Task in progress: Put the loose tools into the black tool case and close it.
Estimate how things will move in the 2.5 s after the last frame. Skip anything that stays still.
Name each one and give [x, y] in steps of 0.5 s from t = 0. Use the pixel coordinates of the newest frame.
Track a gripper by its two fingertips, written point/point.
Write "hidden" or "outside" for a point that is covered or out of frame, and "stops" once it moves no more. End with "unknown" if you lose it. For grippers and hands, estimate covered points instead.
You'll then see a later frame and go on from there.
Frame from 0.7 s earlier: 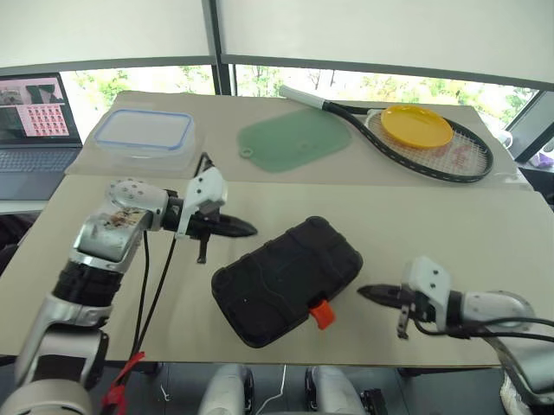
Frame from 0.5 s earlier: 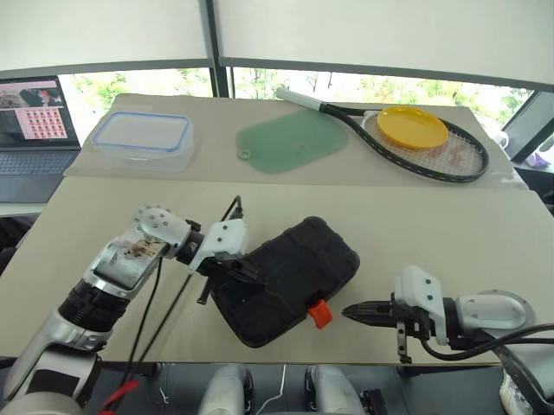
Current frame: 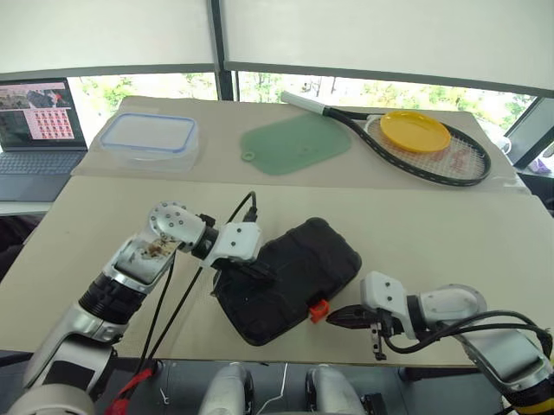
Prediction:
black tool case with orange latch: [287, 281] [287, 281] [287, 281] [284, 278] [282, 273] [280, 271]
left gripper: [277, 277]/[274, 280] [276, 271]/[274, 274] [280, 264]/[277, 268] [280, 260]/[277, 263] [279, 256]/[276, 260] [280, 255]/[277, 259]
right gripper: [326, 318]/[327, 321] [329, 319]/[331, 322] [312, 318]/[313, 320] [310, 310]/[312, 312] [313, 300]/[315, 303] [317, 297]/[318, 299]

